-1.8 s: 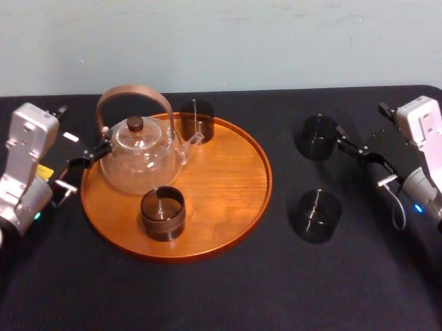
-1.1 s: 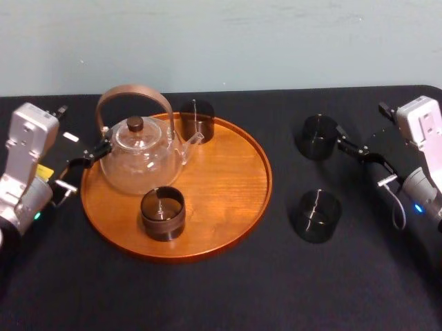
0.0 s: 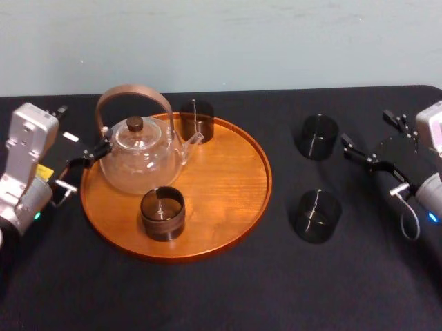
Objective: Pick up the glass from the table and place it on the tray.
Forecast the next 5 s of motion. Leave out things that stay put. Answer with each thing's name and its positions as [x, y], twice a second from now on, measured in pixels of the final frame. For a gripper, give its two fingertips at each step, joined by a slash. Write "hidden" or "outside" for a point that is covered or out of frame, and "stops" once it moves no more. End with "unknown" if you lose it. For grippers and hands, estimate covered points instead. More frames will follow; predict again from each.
robot's right gripper: [346, 139]/[385, 119] [341, 166]/[379, 142] [324, 202]/[361, 177] [310, 224]/[344, 198] [315, 227]/[349, 202] [315, 237]/[348, 213] [314, 242]/[346, 219] [304, 230]/[335, 207] [291, 223]/[321, 200] stops

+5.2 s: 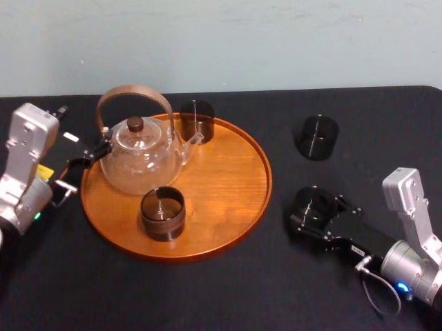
smoky glass cup: [313, 212] [298, 192] [272, 181] [253, 182] [241, 183] [234, 187] [227, 191] [222, 195] [221, 198] [219, 200] [218, 201]
robot's right gripper: [294, 220]/[321, 200] [278, 202]/[305, 180] [251, 192]/[278, 167] [234, 194]/[260, 168] [222, 196]/[248, 169] [217, 198]/[242, 171] [209, 201]/[234, 174] [204, 207]/[229, 180] [204, 211]/[228, 184] [201, 214]/[224, 187] [201, 214]/[225, 188]

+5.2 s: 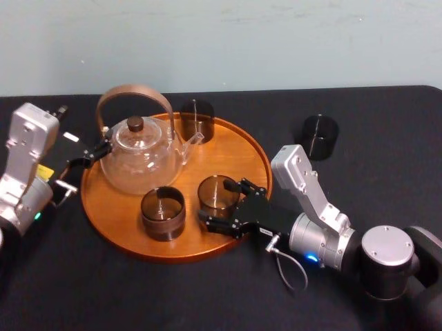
robot's right gripper: [201, 214]/[225, 188] [200, 215]/[227, 186] [202, 218]/[228, 189] [218, 225]/[244, 196] [257, 211]/[285, 185] [309, 178]/[341, 159] [331, 162]/[365, 148] [329, 151]/[362, 138] [320, 146]/[352, 134] [315, 144]/[346, 132] [308, 141]/[339, 130]

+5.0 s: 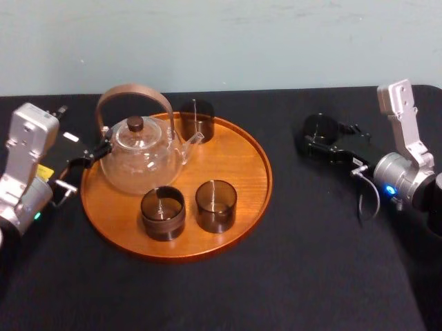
smoky glass cup: [319, 137] [319, 137] [319, 137] [320, 136] [321, 135] [323, 131] [316, 125] [294, 123] [272, 120] [254, 128] [238, 138]
robot's right gripper: [308, 141]/[339, 130] [304, 136]/[334, 125] [304, 136]/[334, 125] [305, 135]/[333, 126] [305, 135]/[333, 126] [308, 131]/[336, 121] [308, 121]/[337, 111] [288, 118]/[316, 105] [258, 121]/[285, 107] [233, 130]/[259, 115] [222, 141]/[248, 125]

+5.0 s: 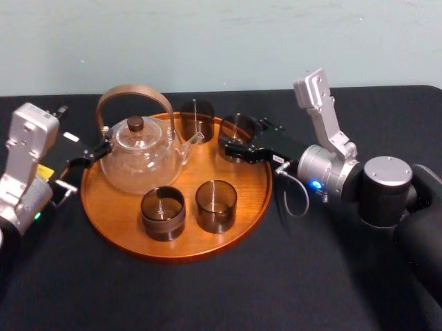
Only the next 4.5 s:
smoky glass cup: [238, 138] [234, 145] [233, 148] [233, 150] stops
robot's right gripper: [222, 141]/[248, 125] [219, 147]/[245, 132] [218, 150]/[243, 135] [218, 152]/[243, 136] [219, 153]/[243, 137] [218, 154]/[245, 137] [218, 154]/[245, 137] [225, 164]/[252, 147] [239, 172]/[266, 154] [274, 159]/[303, 142]

